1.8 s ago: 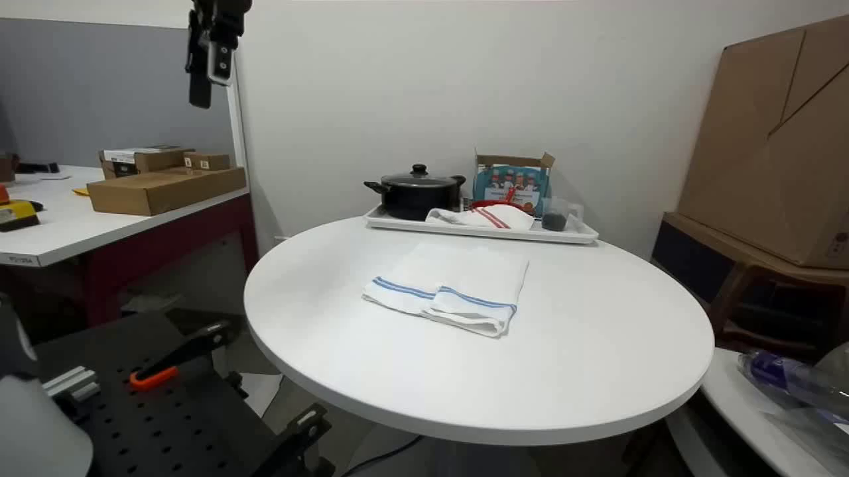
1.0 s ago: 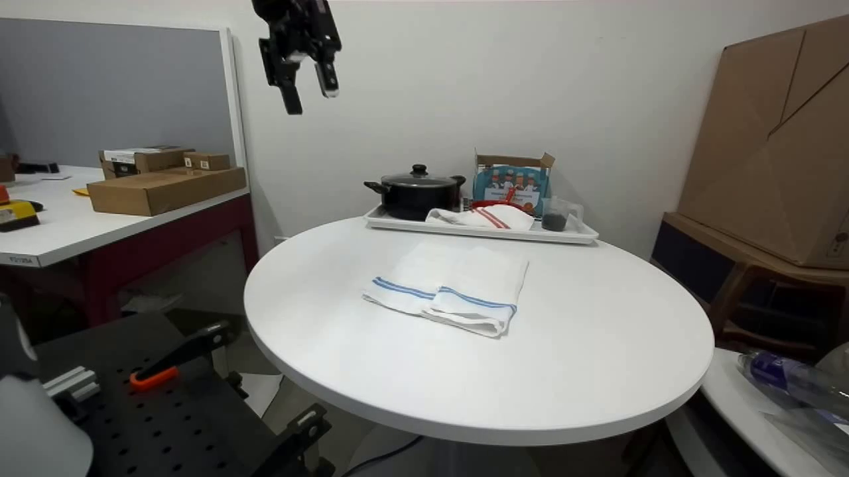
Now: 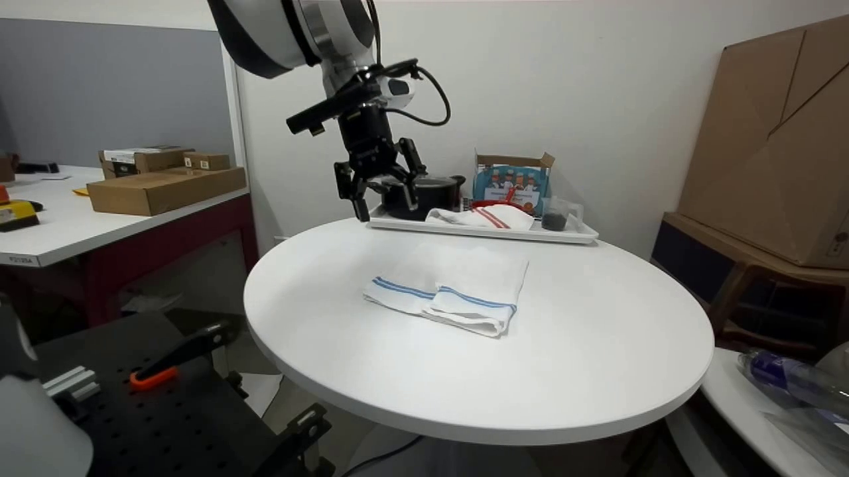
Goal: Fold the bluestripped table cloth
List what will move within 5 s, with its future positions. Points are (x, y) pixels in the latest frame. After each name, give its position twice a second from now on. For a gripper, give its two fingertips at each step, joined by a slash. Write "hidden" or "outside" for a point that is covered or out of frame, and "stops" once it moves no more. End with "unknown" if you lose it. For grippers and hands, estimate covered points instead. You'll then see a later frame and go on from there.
white cloth with blue stripes: (454, 285) (454, 285) (454, 285) (454, 285) (454, 285) (457, 285) (458, 280) (459, 276) (466, 284) (479, 295) (474, 286)
gripper: (413, 206)/(369, 219) (397, 246)/(355, 253) (387, 271)/(345, 277) (391, 285)/(349, 291) (386, 291)/(361, 294) (374, 292)/(372, 292) (379, 274)/(377, 274) (387, 230)/(385, 230) (428, 255)/(426, 254) (474, 264)/(472, 262) (466, 237)/(464, 236)

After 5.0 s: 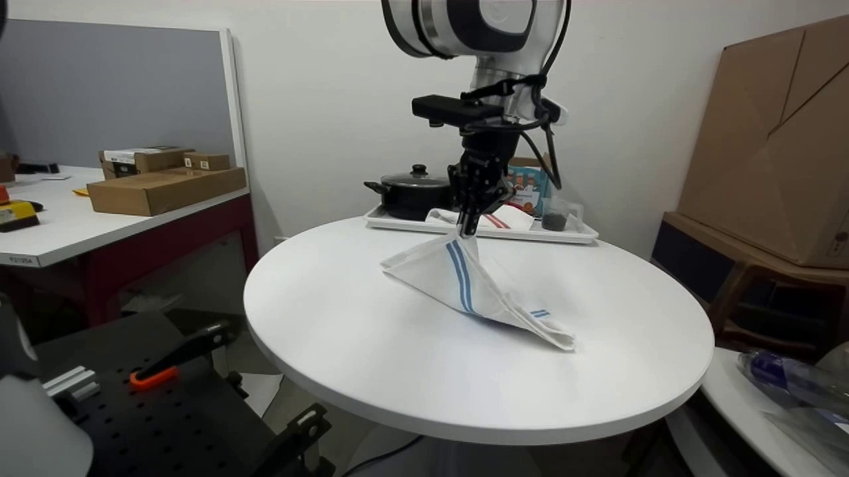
white cloth with blue stripes: (474, 286) (481, 295) (487, 314) (496, 309) (515, 311) (535, 313) (551, 316) (546, 324) stops
gripper: (466, 237)/(464, 236) (490, 282)/(488, 281) (505, 310)/(504, 308) (523, 275)/(522, 273) (539, 278)/(537, 277) (578, 307)/(575, 306) (620, 263)/(608, 262) (666, 234)/(622, 238) (599, 240)/(554, 236) (530, 257)/(497, 246) (438, 287)/(414, 273)

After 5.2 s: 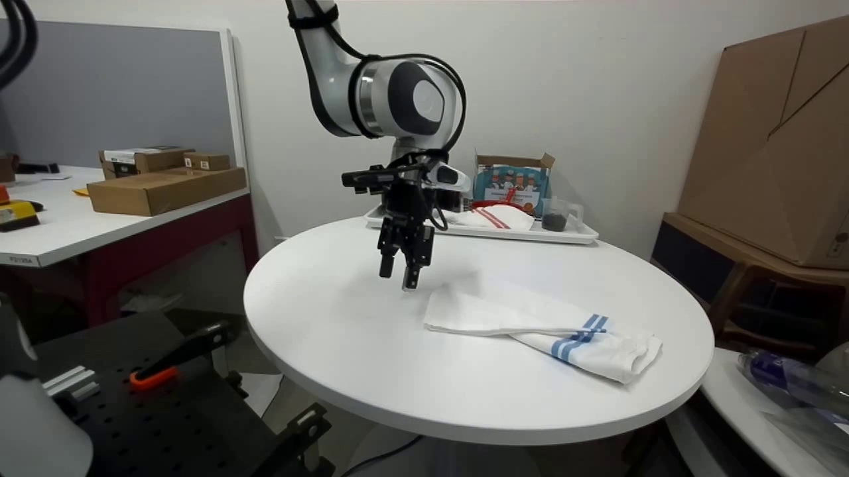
white cloth with blue stripes: (544, 327) (544, 327) (544, 327) (544, 327) (544, 327) (544, 327) (544, 327) (537, 328) (515, 324) (490, 318) (464, 313)
gripper: (411, 290)/(389, 277) (439, 277)/(407, 272) (464, 266)/(431, 262) (471, 290)/(441, 281) (461, 314)/(434, 300) (453, 325)/(438, 314) (442, 327)/(437, 322) (439, 336)/(426, 322) (437, 329)/(435, 326) (413, 311)/(411, 309) (375, 262)/(373, 260)

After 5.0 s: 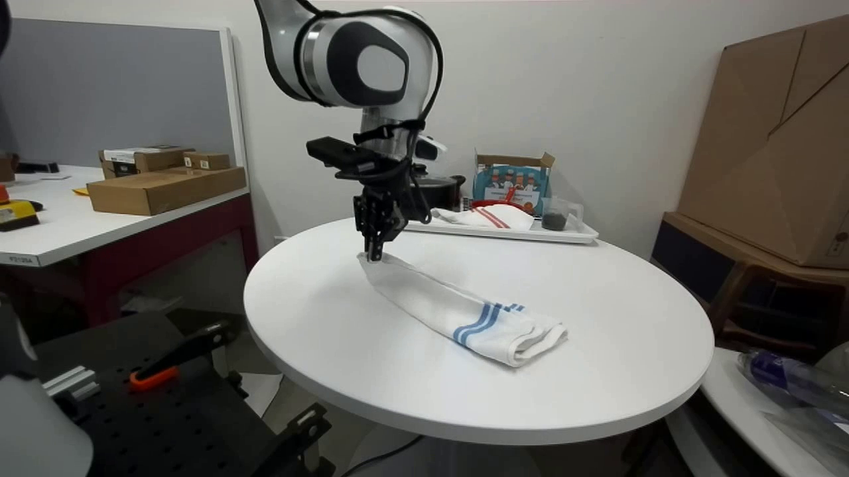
gripper: (375, 262)/(373, 260) (387, 251)/(384, 249) (424, 253)/(421, 251) (429, 253)/(426, 252) (444, 251)/(430, 248) (468, 244)/(434, 238) (458, 208)/(424, 202) (444, 203)/(412, 194) (453, 240)/(416, 220) (481, 279)/(440, 252) (526, 315)/(479, 282)

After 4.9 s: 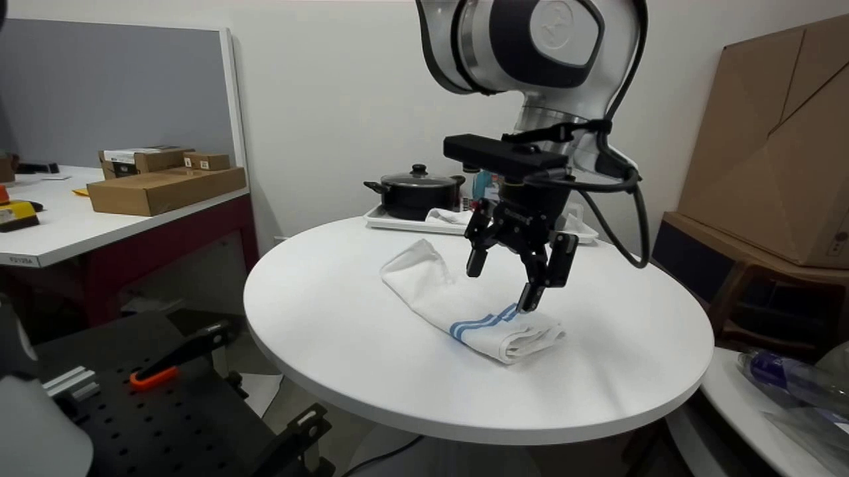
gripper: (520, 312)/(474, 279) (556, 328)/(505, 298) (577, 365)/(525, 332) (566, 372)/(541, 355) (582, 348)/(539, 321) (596, 311)/(546, 282) (564, 315)/(523, 284) (551, 349)/(513, 313) (533, 360)/(504, 329) (518, 344)/(509, 335) (529, 344)/(523, 338)

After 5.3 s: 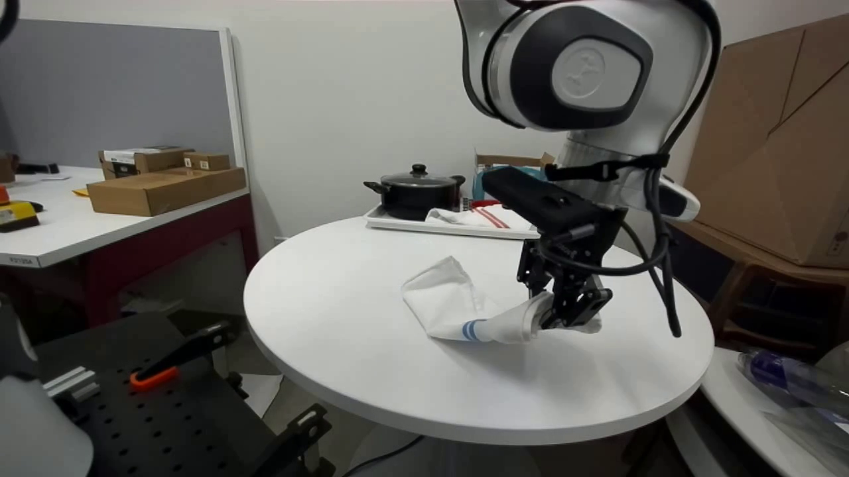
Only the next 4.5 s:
white cloth with blue stripes: (490, 307) (480, 286) (447, 264) (415, 260) (394, 265) (391, 267) (387, 268) stops
gripper: (541, 333)/(535, 327) (526, 264)/(519, 259) (461, 226)/(455, 223) (436, 234)/(431, 232) (396, 245)/(391, 243) (386, 249)/(382, 247) (391, 259)/(374, 251) (411, 226)/(383, 216) (393, 171)/(357, 161) (378, 117)/(337, 114)

